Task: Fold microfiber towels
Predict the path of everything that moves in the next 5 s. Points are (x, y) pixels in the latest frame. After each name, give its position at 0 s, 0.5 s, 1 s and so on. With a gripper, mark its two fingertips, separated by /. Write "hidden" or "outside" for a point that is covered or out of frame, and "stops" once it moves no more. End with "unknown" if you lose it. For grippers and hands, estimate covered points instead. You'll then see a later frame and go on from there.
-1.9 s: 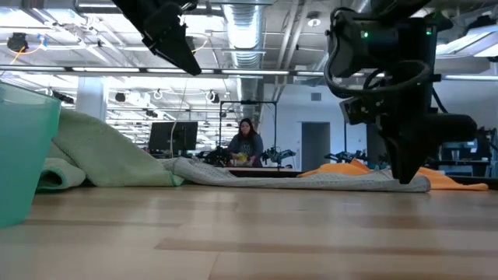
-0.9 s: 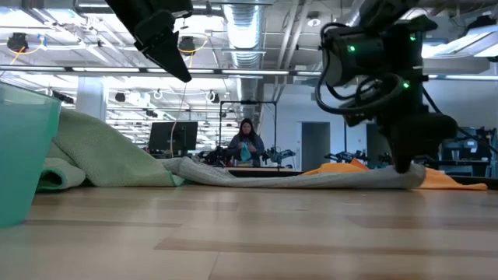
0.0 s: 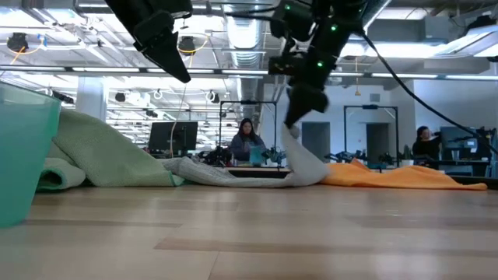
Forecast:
gray waffle-weave towel: (261, 170) (249, 162) (240, 163) (237, 166) (234, 168) (232, 174) stops
robot's left gripper: (187, 80)/(189, 80) (187, 80)/(189, 80) (188, 80)/(189, 80) (186, 81)/(188, 82) (185, 82)/(187, 82) (185, 84)/(186, 84) (195, 121)/(190, 124) (216, 157)/(211, 164) (227, 161)/(224, 169) (232, 164)/(229, 170) (228, 175)/(224, 183)
robot's right gripper: (284, 127)/(284, 127) (257, 108)/(257, 108) (241, 111)/(241, 111) (230, 123)/(230, 122) (226, 122)/(228, 119) (223, 115)/(227, 107) (262, 61)/(263, 62) (280, 40)/(278, 44) stops

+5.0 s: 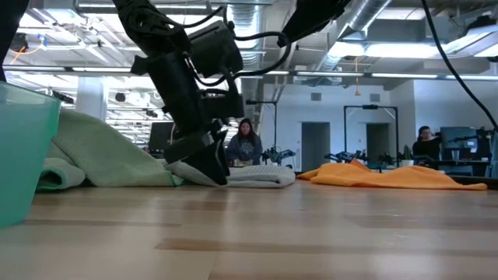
gray waffle-weave towel: (232, 174) (231, 174) (230, 173) (225, 170) (198, 162) (149, 151) (97, 124) (67, 122) (39, 121) (18, 113) (11, 115)
robot's left gripper: (228, 175)/(224, 183) (220, 183)/(217, 189) (213, 181)/(213, 181) (207, 157)/(207, 157) (159, 126)/(159, 126) (110, 91)/(110, 91) (64, 25)/(64, 25) outside outside outside outside
robot's right gripper: (281, 41)/(279, 46) (283, 44)/(281, 48) (287, 48)/(285, 51) (304, 57)/(300, 61) (317, 47)/(308, 52) (339, 5)/(327, 18) outside/(343, 1) outside outside outside outside

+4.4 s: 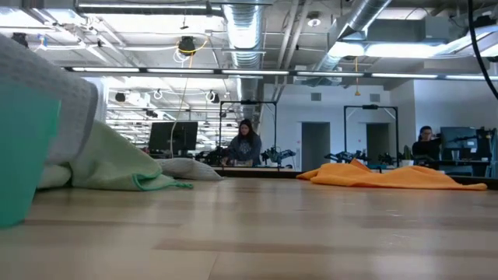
gray waffle-weave towel: (19, 113) (13, 114) (6, 116) (2, 117) hidden hidden hidden hidden hidden hidden hidden
robot's left gripper: outside outside outside outside outside outside outside outside (61, 20)/(52, 16) (107, 38)/(103, 37) (135, 30)/(133, 30)
robot's right gripper: outside outside outside outside outside outside outside outside outside/(350, 8) (351, 45)/(336, 53) (336, 117)/(330, 113)

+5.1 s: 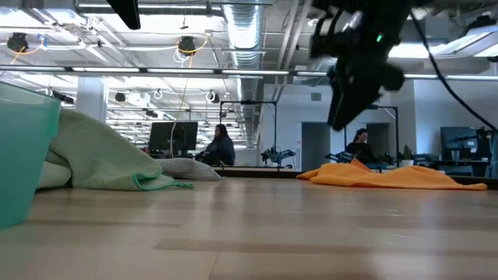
orange microfiber towel: (387, 177) (387, 177) (387, 177) (387, 177) (383, 179) (381, 180) (381, 180) (380, 180) (376, 183) (372, 187) (372, 187)
robot's left gripper: (136, 30)/(134, 30) (147, 34)/(145, 35) (150, 37)/(147, 38) (150, 37)/(147, 38) (150, 37)/(147, 38) (150, 37)/(147, 38) (150, 37)/(146, 38) (150, 37)/(146, 38) (149, 37)/(146, 38) (149, 37)/(146, 38) (173, 45)/(171, 45)
robot's right gripper: (335, 132)/(329, 126) (338, 183)/(341, 174) (339, 183)/(345, 178) (334, 182)/(340, 182) (314, 175)/(318, 180) (303, 169)/(303, 174) (309, 173)/(318, 173) (309, 187)/(317, 186) (295, 184)/(301, 187) (293, 168)/(294, 174) (330, 122)/(330, 127)

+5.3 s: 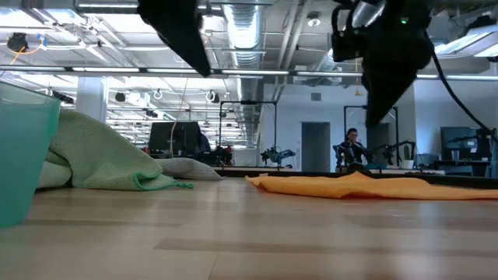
orange microfiber towel: (372, 187) (372, 187) (372, 187) (372, 187) (372, 187) (363, 185) (345, 170) (340, 162) (339, 161) stops
robot's left gripper: (209, 76)/(209, 73) (230, 81)/(229, 79) (229, 81)/(228, 80) (229, 81)/(228, 80) (229, 81)/(228, 79) (243, 91)/(242, 90) (261, 86)/(262, 86) (291, 120)/(296, 123) (320, 136)/(330, 139) (312, 142)/(324, 142) (312, 155)/(324, 154)
robot's right gripper: (371, 128)/(368, 127) (432, 144)/(434, 139) (477, 181)/(473, 172) outside outside/(493, 199) (453, 193)/(453, 193) (368, 126)/(368, 126) (349, 111)/(349, 111) (341, 108)/(341, 108) stops

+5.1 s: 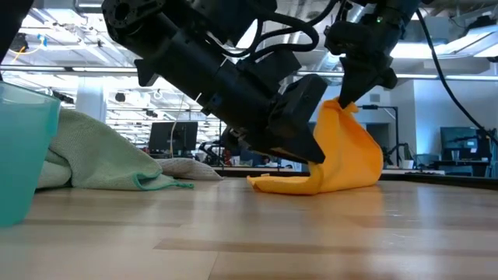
orange microfiber towel: (337, 159) (326, 150) (320, 146) (319, 145) (320, 146) (321, 147) (324, 148) (326, 144) (314, 153) (305, 161) (307, 164)
robot's left gripper: (311, 157)/(322, 157) (310, 159)/(321, 160) (294, 168)/(303, 172) (291, 177)/(298, 186) (300, 172)/(308, 180) (300, 187)/(300, 187) (269, 140)/(269, 140) (229, 130)/(229, 130) (238, 126)/(238, 126) (235, 139)/(235, 139) (241, 145)/(241, 145)
robot's right gripper: (340, 107)/(340, 108) (321, 85)/(321, 85) (315, 74)/(315, 75) (314, 74)/(315, 75) (313, 73)/(314, 73) (316, 74)/(316, 75) (371, 84)/(372, 85) (458, 93)/(457, 94) (404, 126)/(404, 126) (381, 145)/(381, 145) (376, 144)/(377, 144)

